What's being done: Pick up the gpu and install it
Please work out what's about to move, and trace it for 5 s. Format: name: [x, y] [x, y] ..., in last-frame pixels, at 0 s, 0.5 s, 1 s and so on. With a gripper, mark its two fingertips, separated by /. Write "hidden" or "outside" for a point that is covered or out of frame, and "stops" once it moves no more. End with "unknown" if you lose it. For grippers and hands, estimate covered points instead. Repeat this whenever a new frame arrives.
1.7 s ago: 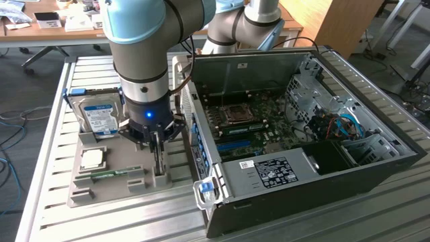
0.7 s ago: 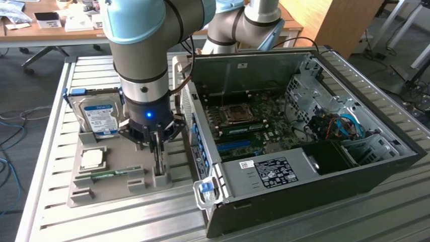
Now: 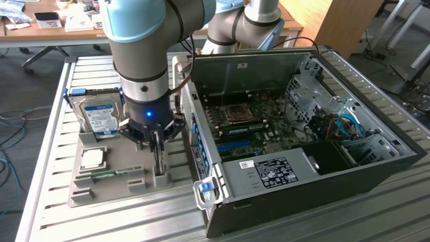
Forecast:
graphics card: [158, 151] [158, 149] [157, 146] [157, 145] [157, 145] [157, 143] [156, 141] [156, 138] [155, 135] [155, 132] [154, 129]
gripper: [161, 150]/[154, 151] [161, 148]/[153, 149] [161, 145]/[153, 146] [161, 144]/[153, 145] [161, 144]/[153, 145] [160, 142]/[152, 143] [160, 139]/[152, 140] [160, 136]/[152, 137] [159, 133]/[151, 134] [159, 130]/[151, 131] [159, 128]/[150, 129]

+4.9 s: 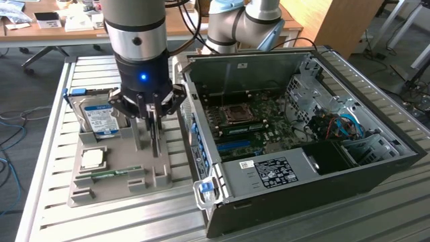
graphics card: [155, 130] [154, 127] [154, 125] [153, 122] [153, 119] [153, 116] [153, 113] [152, 110] [151, 106] stops
gripper: [159, 128]/[150, 129] [158, 126]/[150, 127] [158, 123]/[149, 124] [158, 120]/[149, 121] [157, 117]/[148, 118] [157, 114]/[148, 115] [157, 112]/[147, 113] [156, 109]/[147, 110] [156, 104]/[146, 105] stops

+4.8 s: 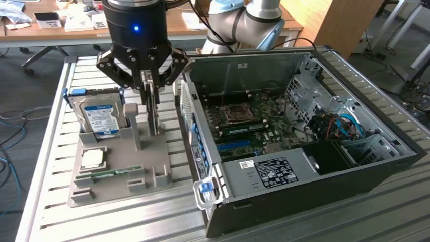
graphics card: [151, 104] [151, 103] [150, 99] [150, 94] [149, 91] [149, 89] [149, 89] [150, 88] [151, 88] [155, 88] [160, 87]
gripper: [156, 103]/[146, 104] [156, 102]/[146, 103] [155, 98]/[145, 99] [155, 93]/[144, 94] [154, 89]/[144, 90] [154, 87]/[143, 87] [154, 87]/[143, 87] [154, 87]/[143, 87] [155, 86]/[145, 87] [159, 86]/[149, 87] [164, 85]/[154, 86]

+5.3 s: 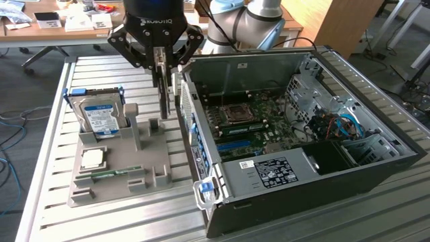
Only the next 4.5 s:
graphics card: [163, 87] [169, 86] [175, 86] [180, 86] [185, 85] [192, 85] [199, 85] [206, 84] [213, 84] [217, 83]
gripper: [167, 85]/[157, 86] [173, 85]/[163, 85] [178, 84]/[168, 85] [183, 83]/[173, 84] [188, 83]/[179, 84] [194, 82]/[185, 83] [201, 81]/[192, 82] [209, 81]/[199, 81] [215, 80]/[206, 81] [222, 79]/[213, 80]

